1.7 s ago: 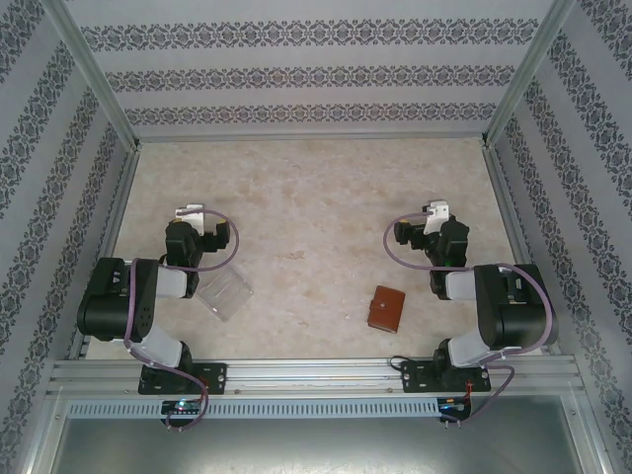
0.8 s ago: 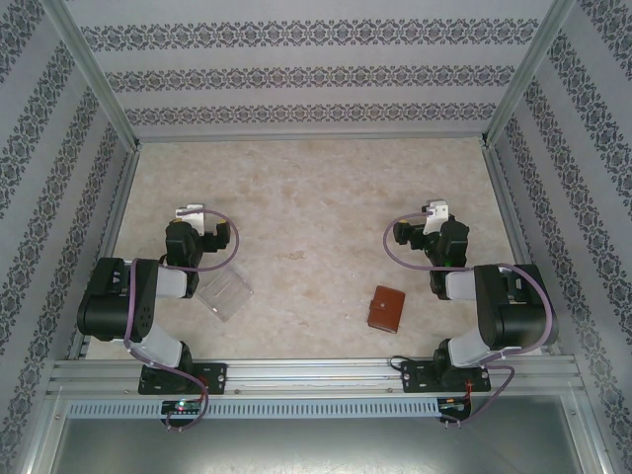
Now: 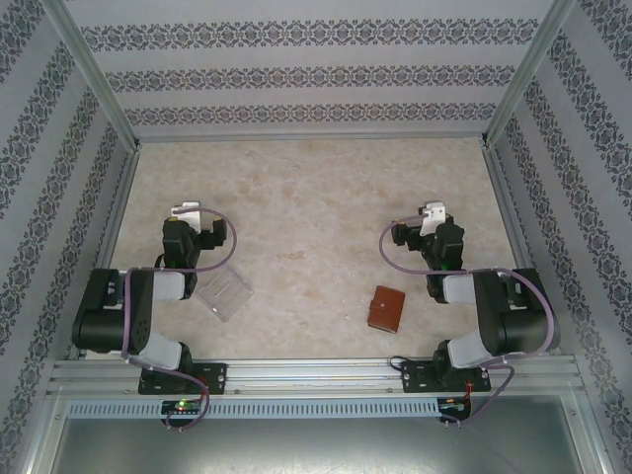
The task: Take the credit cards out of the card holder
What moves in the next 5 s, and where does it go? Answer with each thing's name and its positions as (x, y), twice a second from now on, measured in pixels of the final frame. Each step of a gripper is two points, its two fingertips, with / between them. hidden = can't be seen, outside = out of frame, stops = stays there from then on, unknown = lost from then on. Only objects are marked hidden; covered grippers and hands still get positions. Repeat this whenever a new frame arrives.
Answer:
clear acrylic card stand: (223, 290) (223, 290) (223, 290) (223, 290) (223, 290) (223, 290) (223, 290) (223, 290) (245, 274) (280, 248) (309, 227)
robot's left gripper: (183, 217)/(217, 217) (174, 201)/(210, 196) (172, 206)/(208, 198) (184, 223)/(219, 215) (188, 268)/(208, 257) (188, 281)/(198, 273) (190, 291)/(197, 286) (193, 293)/(196, 290) (197, 289)/(197, 289) (230, 250)/(230, 250) (296, 211)/(296, 211)
robot's right gripper: (400, 218)/(433, 215) (397, 207)/(432, 202) (378, 228)/(407, 224) (372, 255)/(394, 257) (372, 265)/(394, 267) (372, 264)/(395, 267) (373, 264)/(396, 266) (374, 263)/(397, 266) (375, 262)/(398, 264) (374, 261)/(398, 263) (374, 256)/(398, 258)

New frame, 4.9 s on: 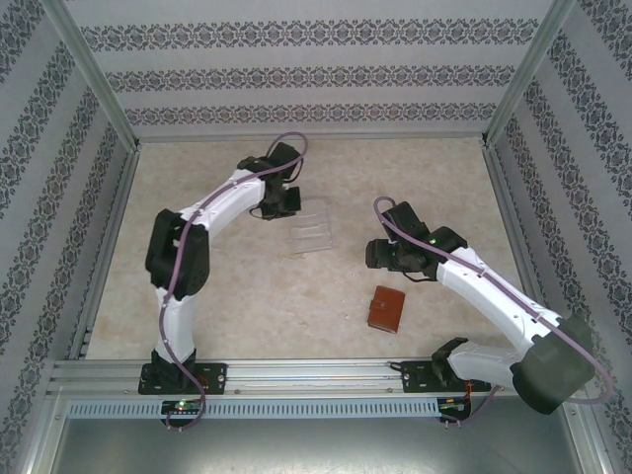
brown leather card holder: (386, 309) (386, 309) (386, 309) (386, 309) (385, 309) (381, 308) (377, 306) (370, 304) (352, 301) (334, 297) (320, 294)
robot's left gripper: (288, 214)/(288, 214) (293, 219)/(293, 219) (292, 220)/(292, 220) (291, 220)/(293, 220) (289, 218)/(295, 217) (276, 219)/(292, 218) (278, 232)/(295, 230) (268, 242)/(286, 240) (251, 263)/(268, 260) (251, 270)/(268, 267) (257, 271)/(274, 267)
robot's right gripper: (374, 256)/(397, 258) (375, 256)/(398, 258) (374, 256)/(398, 258) (373, 257)/(397, 259) (371, 260)/(395, 263) (371, 290)/(406, 298) (369, 304)/(400, 310) (352, 295)/(379, 299) (312, 291)/(339, 291) (307, 290)/(335, 291) (301, 284)/(334, 286)

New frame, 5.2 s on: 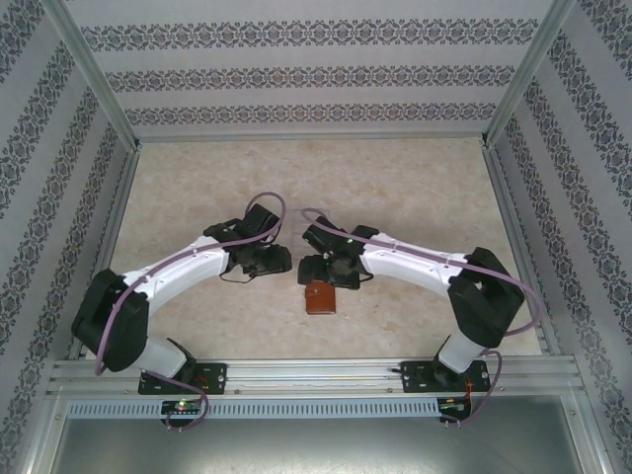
robot's left gripper: (270, 268)/(286, 266) (307, 277)/(319, 276) (313, 291)/(322, 291) (313, 292)/(320, 292) (316, 292)/(316, 292) (312, 290)/(312, 290) (293, 297)/(293, 297) (283, 301)/(283, 301) (283, 305)/(283, 304) stops
robot's right gripper: (307, 279)/(340, 283) (339, 285)/(358, 292) (336, 278)/(350, 284) (334, 281)/(346, 287) (325, 284)/(336, 289) (329, 286)/(334, 288) (331, 284)/(342, 288) (318, 281)/(346, 281) (301, 291)/(335, 286) (304, 297)/(338, 289) (305, 297)/(339, 289)

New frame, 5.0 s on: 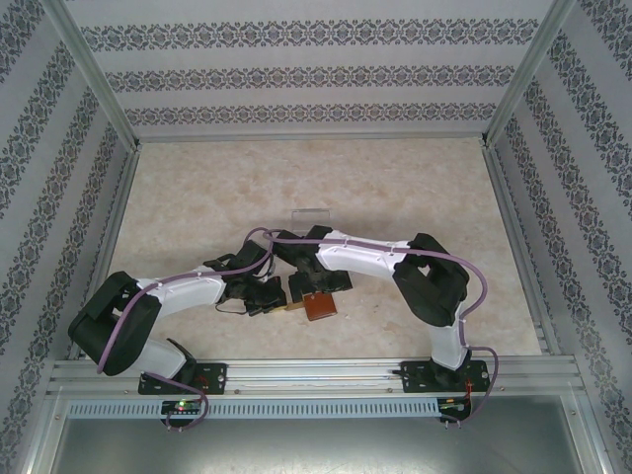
brown leather card holder: (317, 298) (317, 298) (319, 298) (318, 298) (318, 298) (319, 298) (320, 299) (321, 299) (316, 295) (309, 290) (304, 286)
white patterned credit card: hidden hidden hidden hidden hidden hidden hidden (322, 299) (316, 295) (308, 290) (301, 286)
robot's left gripper: (285, 306)/(285, 305) (285, 306)/(285, 305) (285, 305)/(285, 305) (285, 304)/(285, 304) (284, 304)/(285, 304) (284, 304)/(285, 304) (284, 304)/(285, 304) (284, 303)/(285, 303) (284, 301)/(284, 301) (273, 288)/(274, 288) (264, 274)/(271, 272)
robot's right gripper: (305, 297)/(339, 289) (302, 298)/(336, 292) (307, 295)/(342, 288) (312, 289)/(343, 283) (305, 290)/(339, 285) (304, 294)/(338, 290) (308, 292)/(340, 288) (325, 284)/(343, 281) (343, 286)/(347, 286) (332, 281)/(334, 281) (322, 277)/(324, 277)

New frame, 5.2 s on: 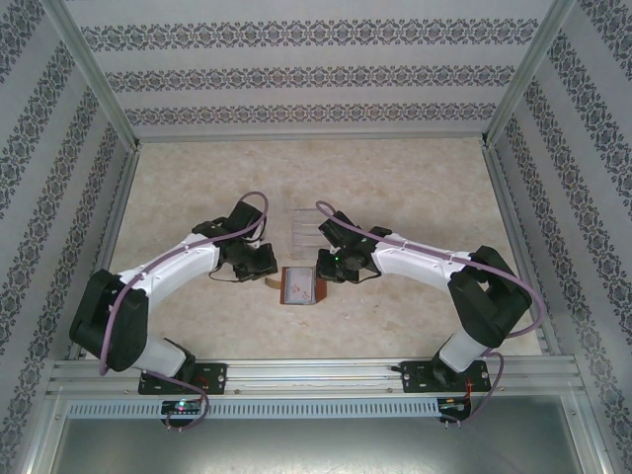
robot's left gripper: (272, 273)/(274, 272) (284, 282)/(284, 282) (284, 285)/(284, 285) (284, 285)/(284, 285) (283, 278)/(285, 277) (292, 286)/(296, 284) (288, 286)/(292, 284) stops
robot's right gripper: (321, 276)/(323, 276) (319, 276)/(321, 277) (327, 279)/(347, 279) (336, 285)/(361, 277) (332, 273)/(351, 269) (327, 270)/(337, 270) (307, 272)/(316, 273) (314, 275)/(323, 278) (305, 275)/(314, 279) stops

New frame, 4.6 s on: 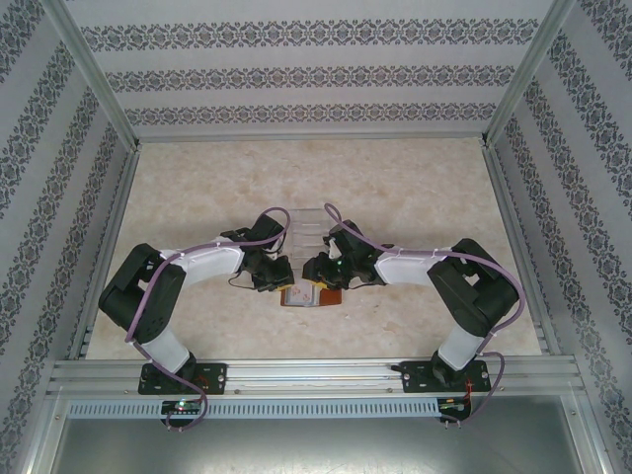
white patterned credit card: (302, 286) (302, 286) (302, 286) (302, 286) (303, 286) (306, 285) (308, 284) (308, 284) (308, 284) (316, 285) (323, 285)
robot's right gripper: (303, 277)/(312, 282) (308, 278)/(318, 281) (303, 276)/(312, 280) (303, 279)/(312, 282) (299, 280)/(308, 283) (303, 278)/(312, 282) (307, 276)/(316, 279) (313, 277)/(320, 280) (313, 282)/(317, 283) (322, 280)/(324, 280) (333, 280)/(333, 280)

